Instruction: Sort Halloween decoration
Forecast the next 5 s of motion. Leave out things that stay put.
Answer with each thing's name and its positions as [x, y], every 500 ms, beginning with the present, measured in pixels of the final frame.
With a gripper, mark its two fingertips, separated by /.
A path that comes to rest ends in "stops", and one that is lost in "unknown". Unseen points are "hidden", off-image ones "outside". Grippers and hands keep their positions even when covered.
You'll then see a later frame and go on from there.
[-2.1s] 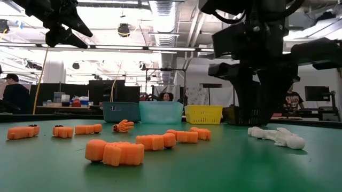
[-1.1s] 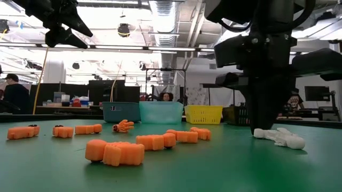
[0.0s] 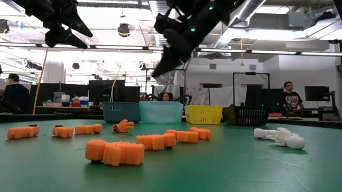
small white plastic piece: [153, 75] [158, 72] [164, 77] hidden hidden hidden hidden hidden hidden hidden hidden
white skeleton figure: [268, 134] [268, 134] [268, 134] [268, 134] [268, 134] [267, 134] [267, 134] [263, 133] [246, 131] [193, 104] [168, 86]
robot's right gripper: [154, 76]/[154, 76] [162, 74]/[163, 74] [162, 75]/[168, 77] [172, 90]/[176, 93] [218, 94]/[221, 99] [265, 116]/[266, 117] [270, 139]/[270, 138] [264, 142]/[265, 142] [244, 132]/[244, 132] [193, 107]/[193, 107] [161, 79]/[161, 79]

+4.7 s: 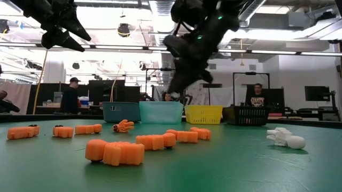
white skeleton figure: [172, 93] [166, 81] hidden hidden hidden hidden hidden hidden hidden hidden hidden
white skeleton piece: [281, 135] [281, 135] [281, 135] [281, 135] [281, 135] [281, 135] [281, 135] [283, 135] [264, 119] [220, 94] [163, 74]
robot's right gripper: [171, 93]/[171, 93] [164, 80]/[164, 80] [163, 82]/[169, 86] [151, 71]/[156, 79] [207, 59]/[212, 68] [265, 47]/[254, 57] [296, 124]/[273, 122] [298, 147]/[280, 144] [291, 145]/[290, 145] [218, 92]/[218, 93] [159, 71]/[159, 72]

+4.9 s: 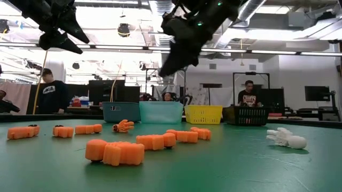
white skeleton piece: [161, 74] [168, 75] [169, 76] hidden hidden hidden hidden hidden hidden hidden hidden
white skeleton hand: [287, 139] [287, 139] [287, 139] [287, 139] [287, 139] [287, 139] [289, 139] [290, 139] [292, 139] [259, 125] [208, 105]
robot's right gripper: [162, 75]/[162, 75] [169, 74]/[169, 74] [168, 74]/[172, 76] [167, 78]/[172, 81] [206, 92]/[213, 96] [252, 81]/[262, 88] [272, 92]/[283, 98] [280, 128]/[290, 131] [285, 151]/[294, 152] [263, 131]/[264, 131] [175, 96]/[175, 96]

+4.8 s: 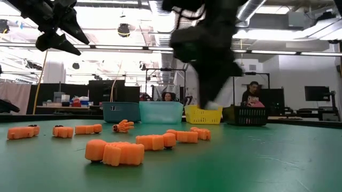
orange skeleton figure: [200, 133] [200, 133] [200, 133] [200, 133] [200, 133] [200, 133] [200, 133] [200, 132] [200, 129] [191, 101] [203, 80]
robot's right gripper: [206, 108]/[206, 108] [155, 80]/[155, 80] [161, 82]/[165, 84] [157, 83]/[164, 86] [176, 86]/[183, 90] [193, 83]/[205, 91] [188, 104]/[201, 110] [207, 147]/[218, 146] [211, 138]/[211, 138] [201, 108]/[201, 108] [207, 79]/[207, 79]

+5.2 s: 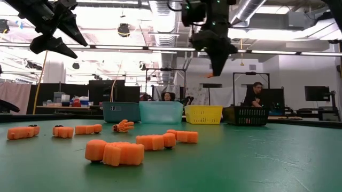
orange skeleton figure: [213, 75] [226, 88] [239, 101] hidden hidden hidden hidden hidden hidden hidden hidden
orange skeleton figure: [182, 136] [182, 136] [182, 136] [182, 136] [182, 136] [182, 136] [182, 136] [182, 136] [181, 126] [187, 108] [211, 92]
robot's right gripper: [218, 76]/[218, 76] [233, 78]/[233, 78] [248, 96]/[248, 96] [242, 105]/[246, 104] [220, 66]/[225, 70] [186, 18]/[183, 31] [201, 112]/[193, 114] [180, 144]/[176, 141] [190, 152]/[189, 151] [179, 104]/[179, 104] [201, 81]/[201, 81]

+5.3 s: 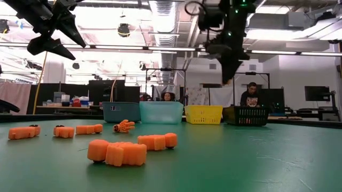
orange skeleton hand: [123, 126] [123, 126] [123, 126] [123, 126] [123, 126] [124, 126] [126, 127] [129, 127] [158, 104] [187, 81] [226, 85]
robot's right gripper: [225, 83]/[225, 83] [241, 93]/[242, 93] [239, 98]/[245, 97] [190, 78]/[195, 82] [159, 41]/[162, 47] [134, 71]/[141, 76] [110, 114]/[119, 115] [127, 132]/[134, 131] [130, 126]/[131, 126] [169, 76]/[169, 76] [230, 82]/[230, 82]

